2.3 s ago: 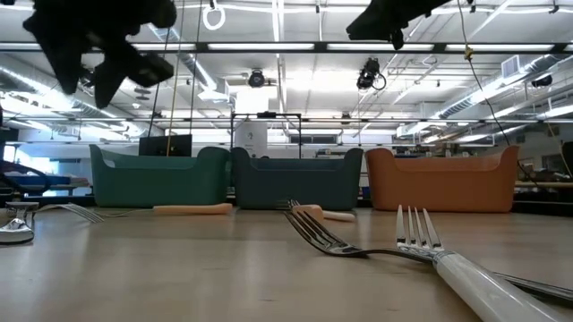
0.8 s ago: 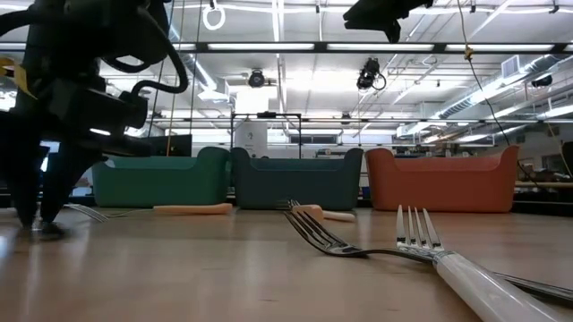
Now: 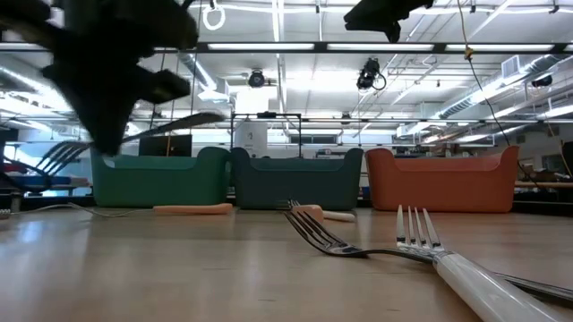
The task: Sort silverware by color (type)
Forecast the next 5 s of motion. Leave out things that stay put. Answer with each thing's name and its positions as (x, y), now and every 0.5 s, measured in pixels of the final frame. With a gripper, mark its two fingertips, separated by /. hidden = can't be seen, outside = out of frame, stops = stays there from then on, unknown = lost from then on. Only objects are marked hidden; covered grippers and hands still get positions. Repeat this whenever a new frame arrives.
silver metal fork: (124, 141) (140, 144) (156, 146) hidden hidden hidden hidden hidden hidden hidden hidden
robot's left gripper: (118, 151)/(116, 151) (173, 118)/(173, 118) (174, 137)/(174, 137) (171, 150)/(171, 151) (177, 149)/(178, 150) (191, 146)/(192, 147) (200, 142)/(200, 142) (201, 126)/(200, 121) (209, 108)/(209, 99) stops
robot's right gripper: (345, 20)/(346, 28) (344, 21)/(345, 30) (322, 47)/(325, 56) (302, 75)/(305, 85) (377, 107)/(383, 118) (508, 90)/(512, 104) outside outside outside outside outside

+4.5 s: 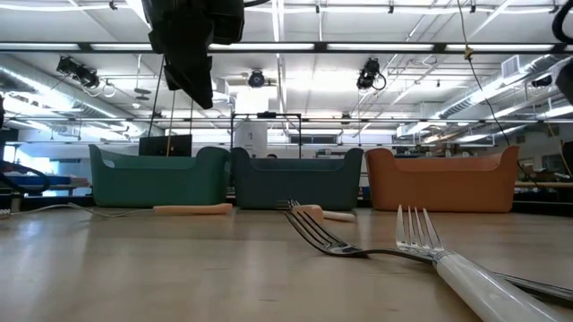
white-handled fork: hidden hidden (519, 125) (454, 114) (423, 130) hidden hidden hidden hidden hidden hidden
robot's left gripper: (208, 106)/(209, 97) (207, 107)/(207, 98) (228, 114)/(230, 107) (263, 108)/(267, 103) (266, 108)/(269, 104) (266, 107)/(268, 104) (268, 105)/(270, 101) (274, 94)/(275, 88) (286, 74)/(283, 60) (301, 60)/(301, 37) (329, 65)/(331, 37)
robot's right gripper: outside outside outside (413, 115)/(415, 116) (414, 131)/(416, 130) (437, 164)/(439, 161) (421, 124)/(427, 123) (411, 96)/(416, 97) (420, 94)/(424, 97) (417, 89)/(421, 93) (418, 83)/(421, 88)

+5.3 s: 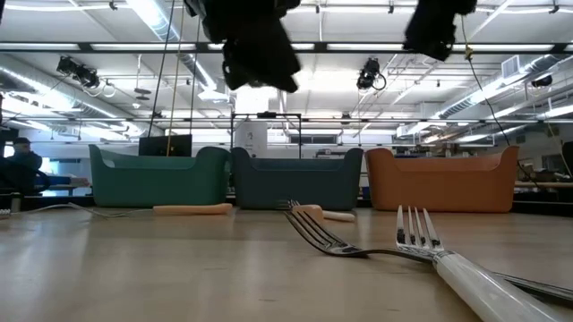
white-handled fork: (473, 280) (473, 280) (473, 280) (473, 280) (473, 280) (473, 280) (473, 280) (473, 280) (473, 280) (467, 282) (399, 130)
robot's left gripper: (292, 89)/(294, 71) (288, 89)/(292, 77) (286, 92)/(291, 80) (256, 104)/(259, 95) (251, 102)/(254, 93) (252, 102)/(255, 93) (251, 102)/(255, 93) (251, 102)/(255, 93) (251, 103)/(254, 94) (251, 102)/(254, 94) (249, 110)/(254, 102)
robot's right gripper: (409, 36)/(407, 50) (417, 26)/(401, 48) (440, 118)/(420, 142) (401, 168)/(391, 183) (423, 178)/(411, 196) (405, 183)/(396, 199) (408, 187)/(400, 204) (406, 193)/(397, 207) (425, 219)/(415, 235) (421, 224)/(419, 226) (400, 140)/(400, 140)

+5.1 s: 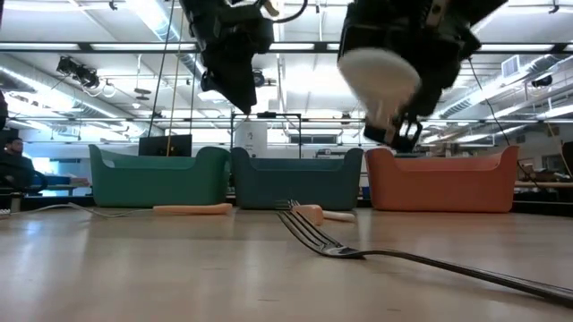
white-handled fork: (382, 92) (365, 96) (406, 108) hidden hidden hidden hidden hidden hidden hidden hidden
orange-handled fork: (303, 213) (303, 213) (303, 213) (303, 213) (303, 213) (303, 213) (303, 213) (303, 213) (303, 213) (295, 206) (274, 155)
robot's left gripper: (249, 112)/(254, 105) (247, 121)/(252, 116) (259, 116)/(263, 111) (281, 101)/(286, 96) (281, 101)/(285, 97) (287, 124)/(294, 118) (292, 161)/(306, 153) (286, 202)/(302, 196) (288, 217)/(304, 212) (291, 218)/(294, 217) (306, 139)/(306, 139)
robot's right gripper: (389, 112)/(389, 113) (401, 78)/(401, 78) (444, 80)/(445, 80) (449, 114)/(450, 115) (439, 131)/(445, 131) (424, 116)/(431, 118) stops

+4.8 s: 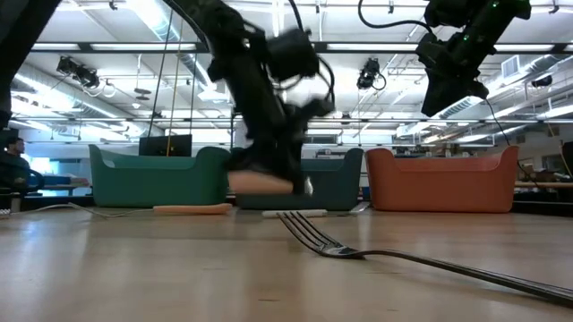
orange-handled fork: (270, 184) (278, 110) (274, 136) hidden hidden hidden hidden hidden hidden hidden hidden
white-handled fork: (16, 213) (16, 213) (16, 213) (16, 213) (16, 213) (16, 213) (16, 213) (16, 213) (17, 213) (28, 206) (59, 167)
robot's left gripper: (300, 189)/(300, 189) (299, 98)/(300, 98) (288, 131)/(288, 131) (292, 140)/(294, 140) (279, 104)/(281, 103) (209, 118)/(211, 114) (165, 121)/(167, 117) (62, 155)/(61, 155) (27, 207)/(26, 210) (35, 228)/(34, 230) (83, 173)/(83, 173)
robot's right gripper: (422, 113)/(427, 116) (419, 112)/(425, 115) (412, 111)/(419, 115) (401, 117)/(407, 121) (356, 99)/(360, 106) (349, 90)/(352, 100) (355, 82)/(357, 95) (362, 81)/(363, 95) (362, 81)/(363, 95) (362, 81)/(363, 95) (356, 76)/(357, 90)

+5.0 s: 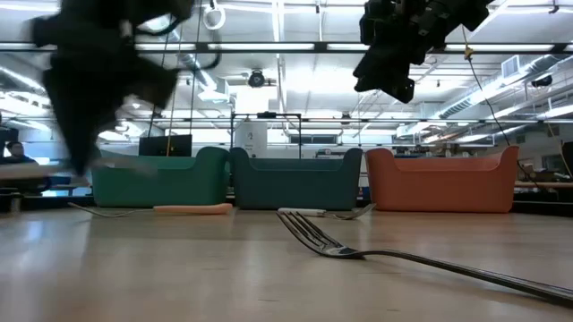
white-handled fork: (59, 167) (240, 78) (308, 39) (316, 44) (327, 51) (353, 73) (380, 94) (418, 130) (449, 158) hidden hidden
robot's left gripper: (83, 173)/(83, 173) (282, 54)/(283, 53) (316, 26)/(316, 25) (317, 26)/(318, 25) (318, 25)/(318, 24) (313, 28)/(315, 25) (306, 15)/(310, 8) (295, 52)/(300, 47) (293, 65)/(297, 60) (268, 99)/(273, 95) (253, 95)/(255, 89)
robot's right gripper: (356, 76)/(357, 90) (340, 61)/(341, 75) (316, 43)/(321, 54) (314, 48)/(319, 59) (304, 53)/(307, 60) (307, 57)/(309, 60) (368, 94)/(370, 95) (441, 144)/(442, 143) (454, 170)/(455, 168) (434, 152)/(435, 150) (432, 132)/(436, 131)

